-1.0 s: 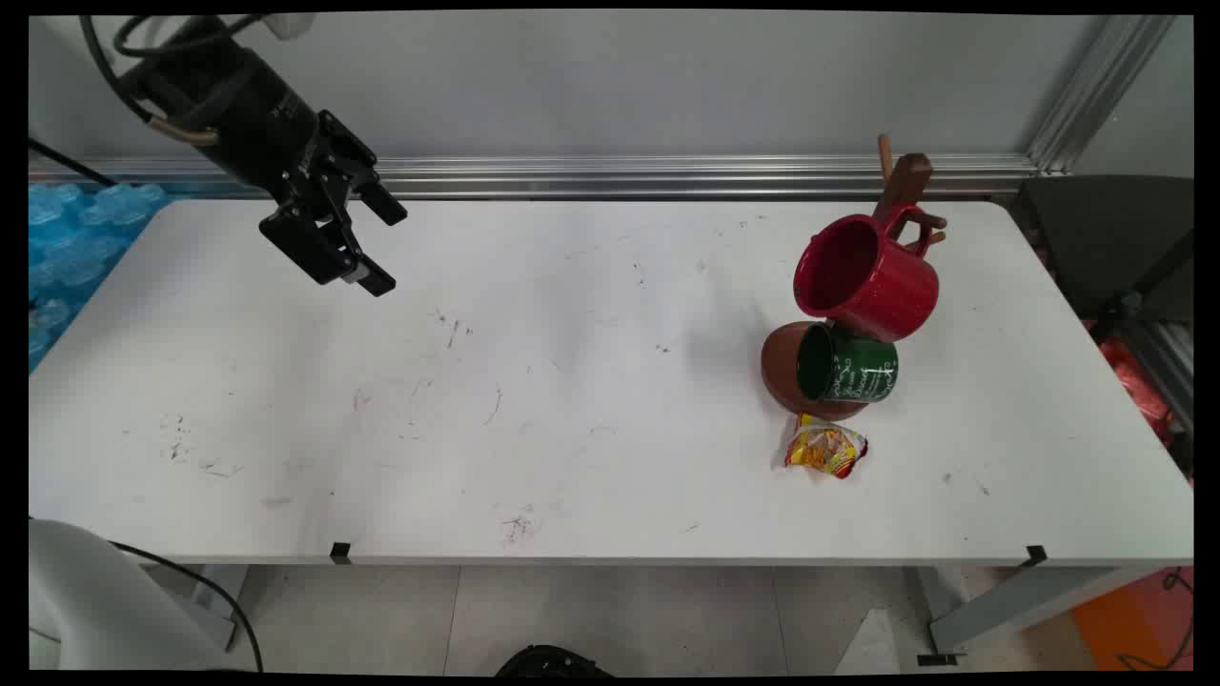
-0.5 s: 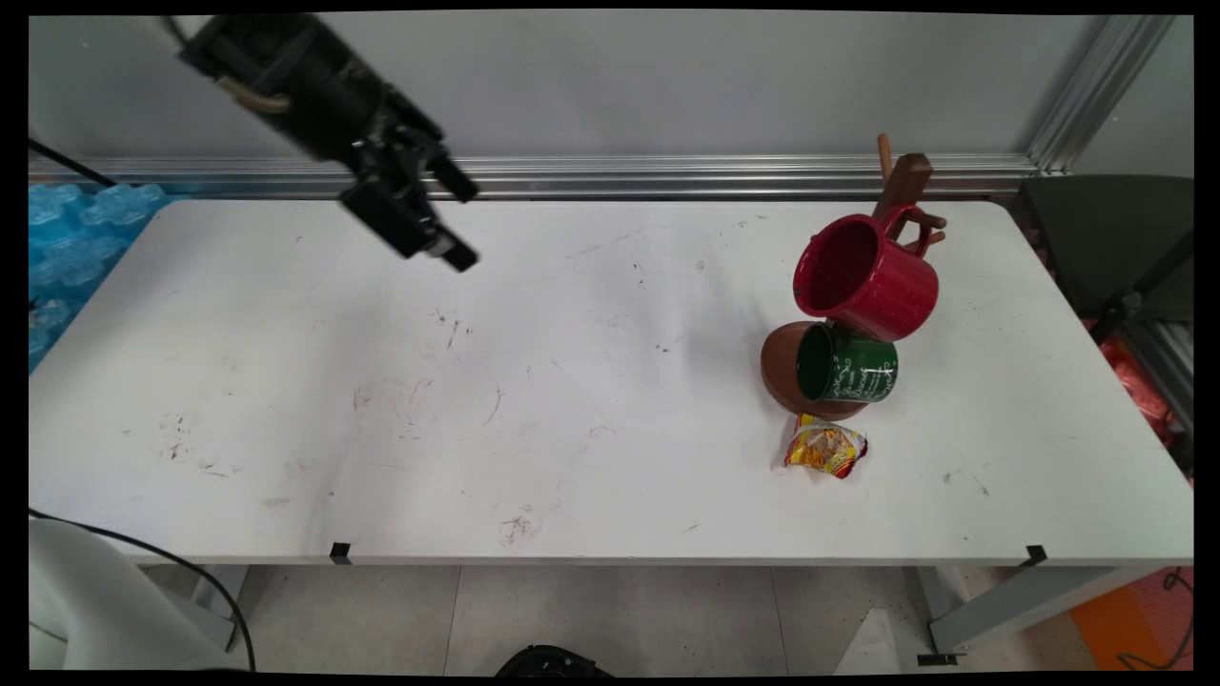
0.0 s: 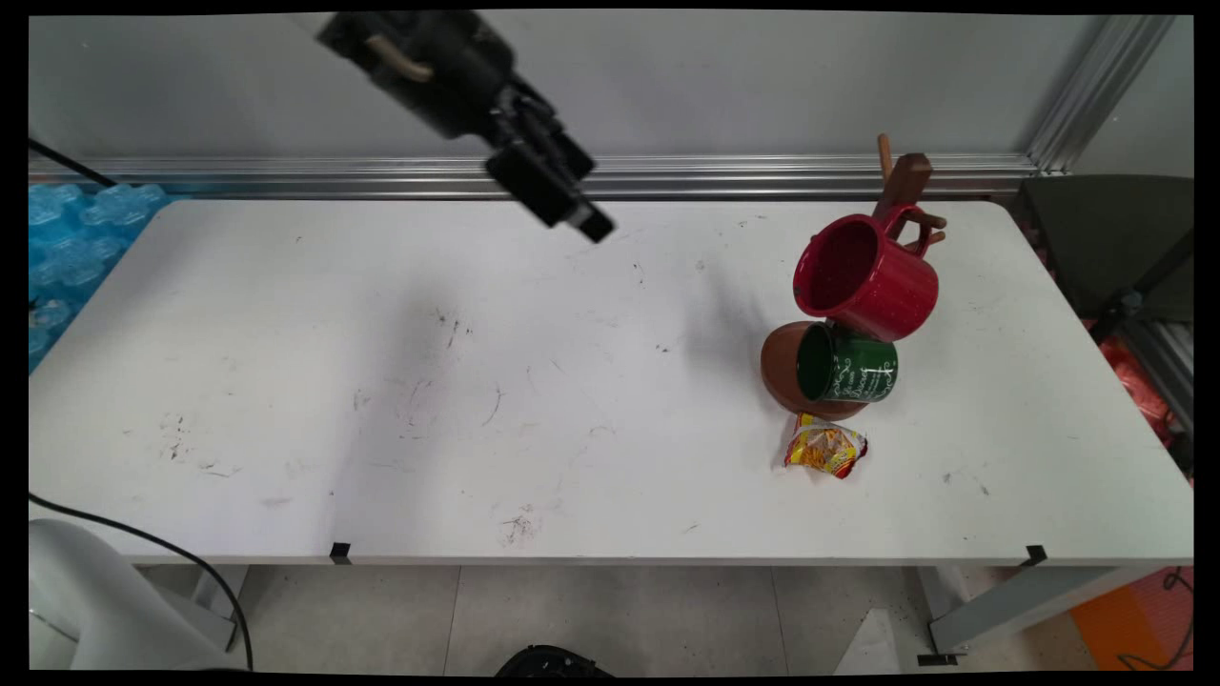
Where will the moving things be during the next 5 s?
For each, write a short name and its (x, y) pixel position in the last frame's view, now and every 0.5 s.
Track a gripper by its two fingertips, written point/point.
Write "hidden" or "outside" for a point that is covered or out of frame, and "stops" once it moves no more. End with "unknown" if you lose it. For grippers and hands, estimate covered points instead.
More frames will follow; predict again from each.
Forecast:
red mug: (867, 274) (867, 274) (867, 274) (867, 274) (867, 274) (867, 274) (866, 276) (880, 276) (891, 280) (838, 291) (703, 268)
robot gripper: (604, 234)/(587, 171) (712, 238)/(679, 178) (804, 255)/(759, 194) (883, 293)/(834, 230) (915, 324)/(865, 257) (906, 315)/(873, 273) (897, 315)/(880, 292) (912, 318)/(893, 294) (925, 327)/(904, 301) (866, 341)/(848, 313) (716, 311)/(705, 289)

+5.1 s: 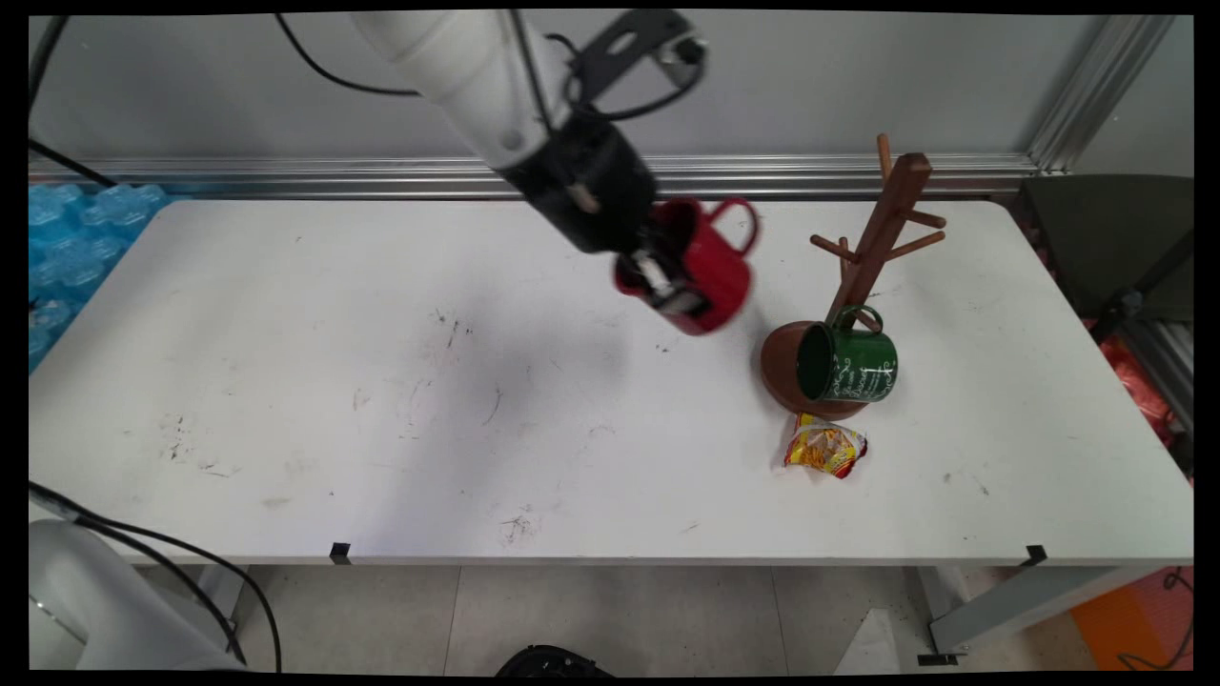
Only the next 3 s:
red mug: (684, 265) (574, 230) (512, 228) (477, 248) (470, 261) (465, 273) (461, 282)
robot gripper: (696, 307)/(686, 286) (576, 269)/(570, 250) (506, 266)/(504, 247) (466, 285)/(466, 267) (457, 296)/(458, 279) (451, 307)/(452, 289) (446, 314)/(448, 297)

